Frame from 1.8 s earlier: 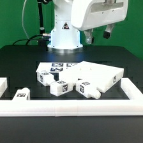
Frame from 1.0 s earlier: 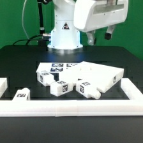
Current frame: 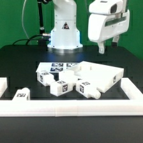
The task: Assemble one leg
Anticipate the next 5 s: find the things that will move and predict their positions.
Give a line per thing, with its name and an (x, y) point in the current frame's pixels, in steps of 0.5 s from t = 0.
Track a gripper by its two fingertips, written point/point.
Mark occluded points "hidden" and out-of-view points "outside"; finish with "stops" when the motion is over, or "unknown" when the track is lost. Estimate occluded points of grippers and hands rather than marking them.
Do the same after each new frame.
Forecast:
white square tabletop: (92, 75) (91, 75) (91, 76) (90, 76) (87, 78) (88, 79) (91, 82) (95, 86) (95, 88) stops
white table leg with tags: (63, 87) (63, 87) (63, 87) (63, 87) (58, 90) (57, 91) (56, 92) (54, 94) (52, 94) stops
white table leg with tags: (88, 89) (88, 89) (88, 89) (87, 89) (86, 91) (86, 91) (88, 94) (90, 99) (88, 102) stops
gripper: (104, 53)/(113, 48) (102, 66)/(111, 61) (103, 71)/(107, 69) (104, 70)/(105, 70) (97, 72)/(98, 71) (97, 72)/(97, 72) (95, 74)/(95, 74) (97, 78)/(97, 77) (96, 80)/(96, 79) (96, 81)/(96, 78) (95, 69)/(94, 62)

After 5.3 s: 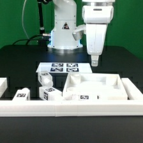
white table leg with tags: (52, 94) (52, 94) (52, 94) (52, 94) (52, 94) (52, 94) (52, 94) (52, 94) (51, 92) (49, 89) (45, 76)
gripper: (95, 65)/(95, 58) (76, 66)/(78, 60) (61, 69)/(64, 62) (38, 71)/(45, 65) (35, 72)/(49, 67) (30, 75)/(50, 71) (33, 86)/(52, 81) (36, 91)/(55, 85) (40, 94)/(51, 90) (36, 87)/(44, 85) (33, 75)/(41, 73)

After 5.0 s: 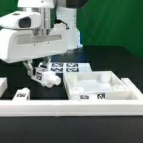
white table leg with tags: (45, 76) (48, 78) (46, 77) (44, 77) (43, 80) (42, 84) (41, 88) stops
gripper: (33, 75)/(41, 73) (35, 78)/(39, 74) (35, 78)/(36, 74) (35, 79)/(31, 75) (40, 84)/(31, 80) (43, 88)/(33, 85) (47, 88)/(29, 83) (46, 80)/(24, 73) (39, 82)/(23, 74) (30, 82)/(27, 73) (23, 79)/(37, 74)

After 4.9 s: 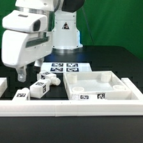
white table leg with tags: (41, 88) (41, 88) (41, 88) (41, 88) (41, 88) (41, 88) (41, 88) (41, 88) (41, 88) (40, 88) (55, 59)
gripper: (24, 80)/(34, 74) (25, 79)/(46, 75) (22, 77)/(47, 76) (26, 78)/(50, 79) (23, 80)/(45, 82) (24, 80)/(45, 82) (27, 82)/(49, 84) (28, 83)/(50, 84) (34, 88)/(47, 88) (36, 87)/(46, 86) (52, 58)/(62, 57)

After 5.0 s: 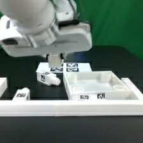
white table leg with tags: (55, 59) (65, 58) (74, 58) (93, 58) (108, 65) (114, 70) (118, 70) (121, 74) (121, 76) stops
gripper: (52, 58)/(62, 57) (56, 62)/(67, 61) (73, 54)/(85, 53) (85, 54)/(96, 54) (99, 61)/(111, 60) (112, 65)/(122, 64) (113, 66)/(123, 65) (114, 71)/(125, 70) (116, 71)/(126, 70) (115, 72)/(126, 71) (106, 66)/(131, 63)

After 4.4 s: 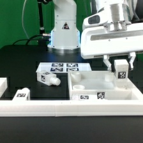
white table leg with tags: (121, 76) (121, 76) (121, 76) (121, 76) (121, 76) (120, 76) (120, 76) (117, 74) (121, 75) (123, 75) (123, 76)
gripper: (115, 72)/(126, 71) (106, 67)/(131, 65) (102, 64)/(128, 60) (107, 67)/(133, 62) (108, 69)/(133, 66) (112, 69)/(127, 67) (114, 68)/(125, 67) (110, 65)/(121, 66) (116, 66)/(125, 67) (122, 66)/(128, 68) (122, 67)/(126, 69)

